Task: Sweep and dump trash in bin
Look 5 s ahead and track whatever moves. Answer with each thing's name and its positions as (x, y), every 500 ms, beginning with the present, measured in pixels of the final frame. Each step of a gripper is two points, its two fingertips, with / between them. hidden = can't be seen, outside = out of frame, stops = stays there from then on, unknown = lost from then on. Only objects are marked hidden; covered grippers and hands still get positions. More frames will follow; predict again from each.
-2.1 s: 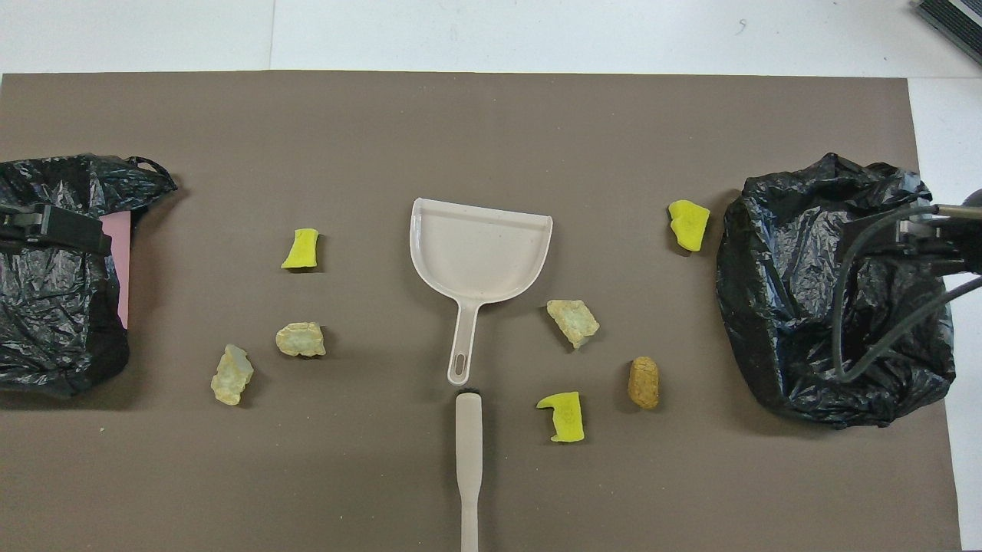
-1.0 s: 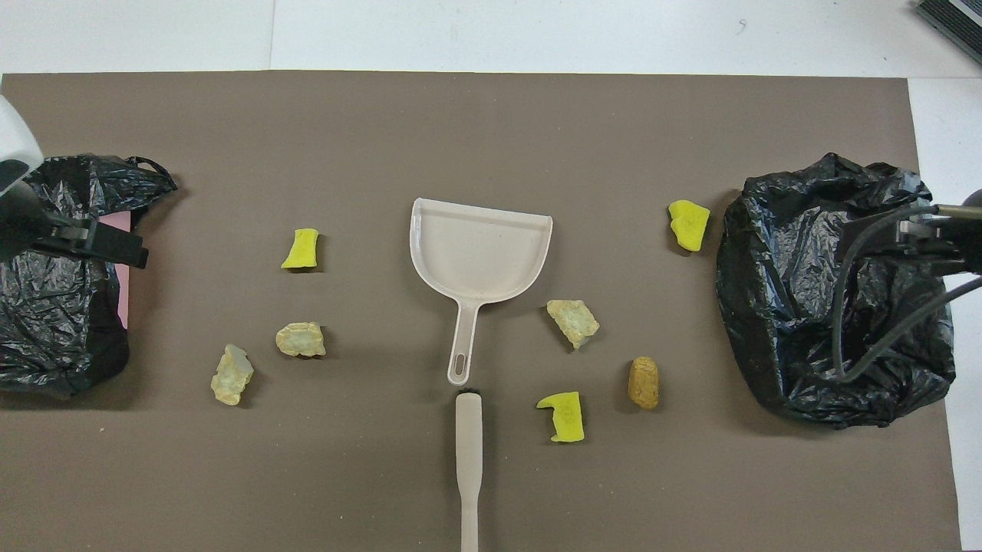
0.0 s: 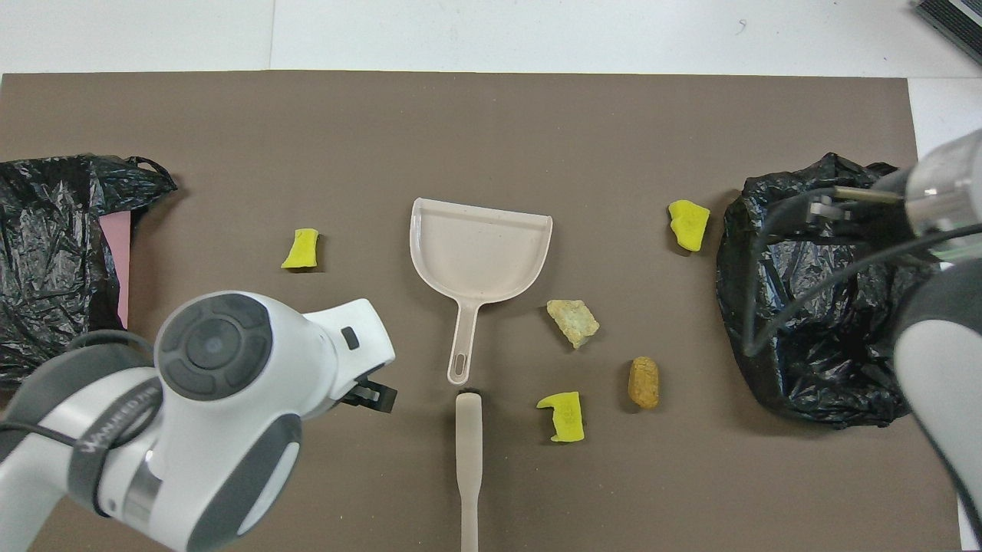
beige dustpan: (479, 267) (479, 267) (479, 267) (479, 267) (479, 267) (479, 267) (482, 261) (481, 250) (473, 234) (483, 223) (486, 226)
beige hand brush: (468, 480) (468, 480) (468, 480) (468, 480) (452, 481) (400, 463) (318, 427) (251, 410) (246, 415) (273, 371) (264, 329)
croissant-like bread piece: hidden (232, 374) (232, 374) (232, 374) (232, 374) (232, 374) hidden hidden (232, 374) hidden (295, 294)
robot's left gripper: (370, 391)/(306, 370) (468, 465)/(406, 454) (500, 526)/(441, 516) (491, 527)/(446, 520) (472, 527)/(456, 527) (424, 502)/(408, 509) (347, 442)/(331, 453) (277, 428)/(262, 441) (277, 437)/(263, 449) (300, 396)/(285, 404) (298, 352)/(281, 358)
robot's right gripper: (858, 254)/(773, 239) (629, 260)/(559, 242) (538, 283)/(475, 269) (495, 305)/(437, 291) (490, 330)/(436, 317) (485, 336)/(448, 326) (477, 334)/(458, 329) (491, 317)/(472, 317) (519, 290)/(501, 299) (556, 259)/(545, 274) (557, 248)/(550, 265)

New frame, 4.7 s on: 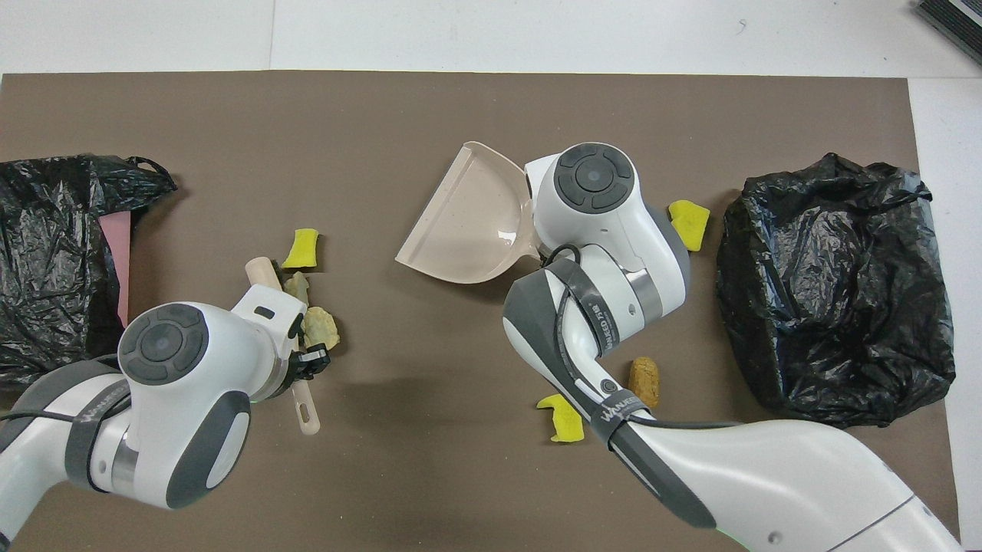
beige dustpan: (485, 221) (488, 231) (491, 261) (488, 269) (486, 271) (486, 271) (486, 271) (489, 278) stops
beige hand brush: (284, 343) (243, 315) (241, 332) (298, 326) (376, 330) (425, 326) (405, 329) (344, 373) (389, 367) (433, 360) (433, 363)
yellow and green sponge piece: (302, 250) (304, 242) (304, 242) (318, 237) (386, 239) (444, 239) (457, 236) stops
croissant-like bread piece: (298, 301) (293, 289) (293, 288) (330, 275) (404, 276) (451, 278) (456, 280) (461, 287) (464, 288) (470, 284) (473, 282)
pale rounded bread piece: (319, 328) (313, 327) (314, 327) (338, 329) hidden hidden hidden (385, 322) (432, 323) (469, 322) (476, 323)
robot's left gripper: (307, 371)/(291, 377) (265, 345)/(249, 350) (258, 360)/(242, 364) (313, 353)/(298, 358) (402, 361)/(387, 364) (452, 352)/(436, 355) (390, 369)/(374, 376) (369, 396)/(354, 405) (409, 396)/(393, 399) (453, 384)/(439, 387) (454, 389)/(439, 396)

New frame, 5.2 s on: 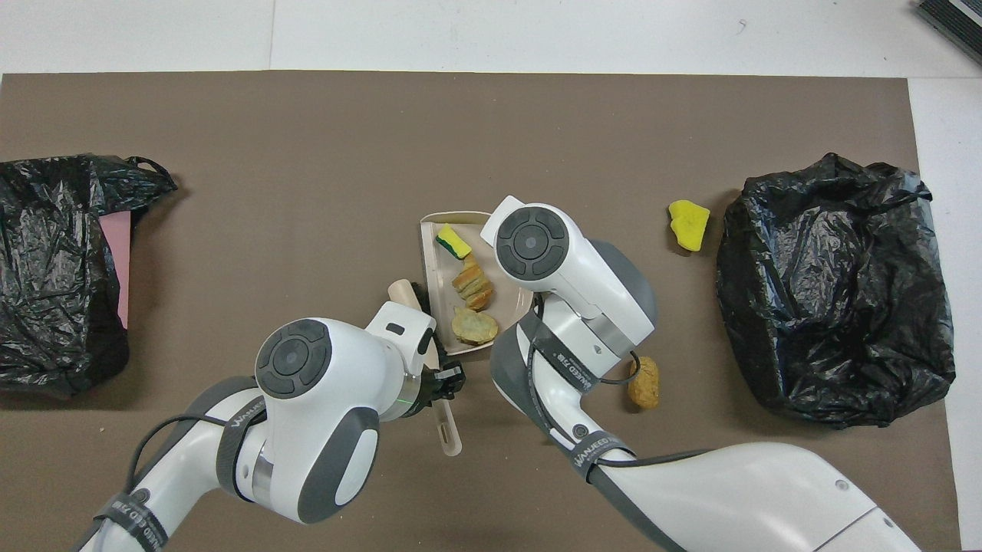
beige dustpan: (489, 281) (493, 277) (518, 259) (586, 226) (679, 215) (856, 269) (901, 323) (907, 309) (913, 299) (914, 288) (870, 250)
beige hand brush: (427, 365) (401, 392) (432, 434) (449, 457) stops
yellow and green sponge piece: (453, 242) (456, 239) (482, 219) (550, 181) (643, 167) (832, 218) (875, 273) (885, 256) (860, 240) (832, 225) hidden
croissant-like bread piece: (473, 282) (476, 280) (500, 265) (566, 233) (653, 221) (827, 274) (867, 320) (876, 301) (849, 328) (818, 362) (816, 360)
pale rounded bread piece: (474, 325) (477, 322) (501, 306) (564, 278) (649, 269) (811, 313) (850, 356) (861, 336) (824, 288) (784, 239) (796, 242)
robot's left gripper: (439, 393)/(424, 399) (414, 416)/(398, 422) (449, 466)/(433, 469) (459, 496)/(443, 498) (473, 476)/(428, 484) (434, 387)/(374, 406) (339, 314)/(274, 328) (251, 282)/(184, 293) (225, 268)/(156, 281) (147, 233)/(70, 239) (112, 245)/(31, 251)
robot's right gripper: (561, 256)/(564, 275) (562, 256)/(565, 275) (593, 237)/(594, 256) (716, 209)/(715, 232) (866, 234)/(862, 257) (968, 304)/(961, 326) outside outside outside outside outside

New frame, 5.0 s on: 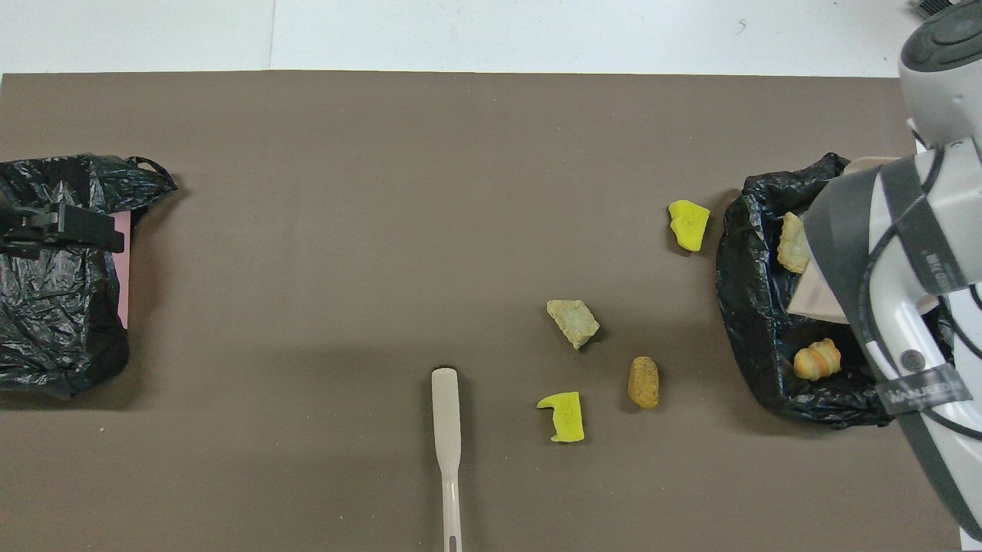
beige dustpan: (878, 253) (752, 205) (648, 167) (603, 166) (488, 188) (460, 210) (448, 224) stops
robot's left gripper: (114, 243)/(33, 249) (104, 258)/(21, 264) (106, 268)/(20, 271) (107, 271)/(21, 272) (111, 272)/(26, 272) (106, 271)/(20, 273) (106, 271)/(21, 272) (115, 272)/(29, 271) (117, 272)/(31, 271) (117, 272)/(30, 271) (159, 268)/(77, 262)
robot's right gripper: outside (859, 243)/(840, 263) (705, 237)/(683, 249) (588, 245)/(565, 248) (485, 272)/(464, 270) (461, 286)/(441, 285) (459, 293)/(439, 293) (461, 295)/(441, 296) (459, 288)/(430, 289) (447, 348)/(407, 350) (454, 426)/(406, 432)

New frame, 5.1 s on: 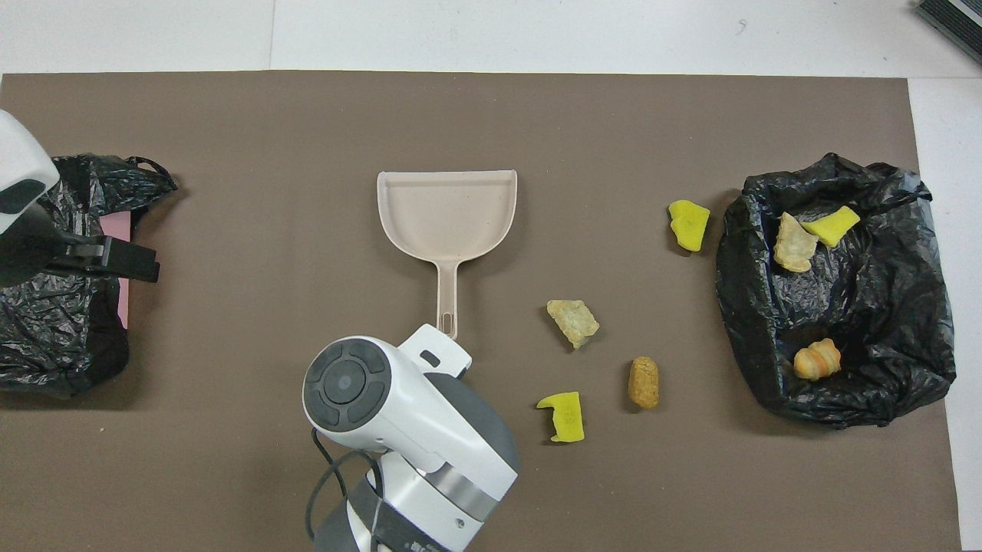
beige dustpan: (447, 232) (447, 232) (447, 232) (447, 232) (434, 219) (397, 182) (382, 182) (380, 254) (411, 311) (453, 370) (467, 367)
beige hand brush: (448, 458) (448, 458) (448, 458) (447, 458) (466, 455) (523, 449) (561, 435) (652, 400) (646, 402) (617, 396) (573, 366)
pale angular bread piece: (572, 322) (572, 322) (572, 322) (572, 322) (572, 322) (572, 322) (572, 322) (572, 322) (572, 322) (566, 317) (538, 295)
brown nugget: (644, 382) (644, 382) (644, 382) (644, 382) (644, 382) (644, 382) (644, 382) hidden hidden hidden (543, 339)
robot's left gripper: (180, 261)/(100, 254) (301, 238)/(231, 230) (423, 249)/(361, 247) (471, 289)/(417, 287) (446, 278)/(428, 278) (389, 244)/(370, 241) (323, 258)/(308, 247) (309, 300)/(301, 283) (352, 365)/(348, 346) (386, 388)/(385, 369) (398, 388)/(396, 368)
robot's right gripper: (454, 442)/(406, 448) (472, 509)/(426, 514) (470, 523)/(427, 528) (457, 525)/(440, 525) (450, 526)/(432, 525) (509, 530)/(491, 524) (602, 472)/(585, 463) (643, 468)/(626, 460) (651, 482)/(634, 474) (607, 452)/(592, 445) (586, 419)/(570, 419)

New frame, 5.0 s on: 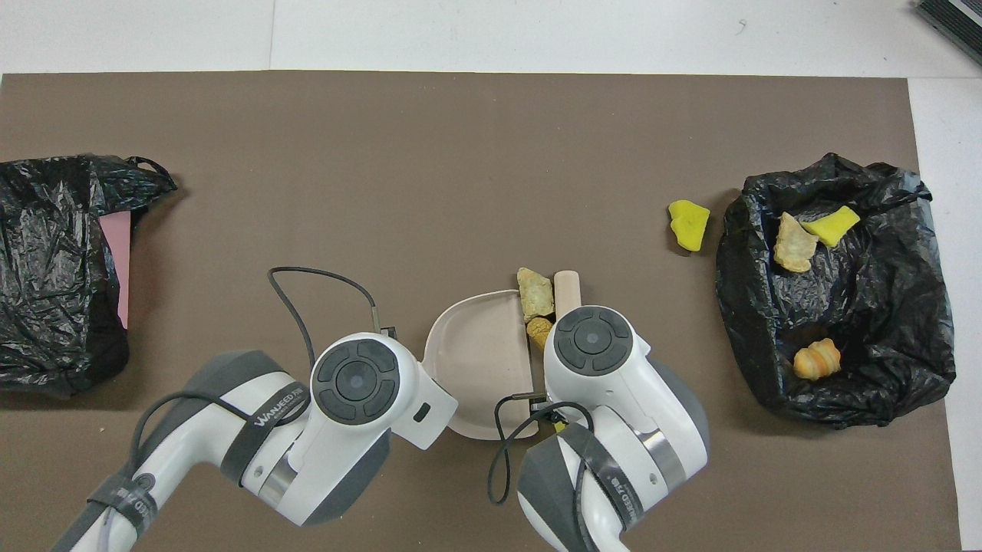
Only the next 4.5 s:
beige dustpan: (468, 366) (457, 345) (445, 327) (433, 313) (415, 327) (445, 369) (462, 393) (466, 397) (465, 389) (458, 376)
beige hand brush: (569, 363) (548, 356) (528, 359) (530, 381) (590, 404) (597, 438) (587, 451) (577, 441) (541, 411) (519, 387)
pale angular bread piece: (535, 293) (511, 275) (477, 276) (424, 302) (404, 312) (437, 350) (454, 374) (457, 379) (455, 373) (449, 362)
brown nugget: (543, 339) (506, 323) (475, 324) (441, 346) (413, 358) (442, 399) (458, 423) (463, 428) (462, 421) (459, 409)
yellow L-shaped sponge piece: (560, 417) hidden hidden hidden hidden hidden (563, 414) (555, 406) (518, 373) (494, 352)
robot's left gripper: (398, 387)/(396, 367) (385, 368)/(381, 349) (376, 345)/(371, 326) (366, 335)/(362, 316) (337, 335)/(337, 316) (379, 372)/(381, 353) (391, 400)/(393, 380) (393, 402)/(394, 382) (394, 399)/(394, 379) (386, 388)/(386, 369)
robot's right gripper: (585, 418)/(569, 419) (567, 411)/(551, 416) (552, 416)/(538, 423) (573, 431)/(558, 439) (606, 469)/(588, 470) (601, 514)/(583, 509) (577, 521)/(561, 515) (571, 506)/(555, 501) (535, 468)/(519, 463) (511, 449)/(493, 446)

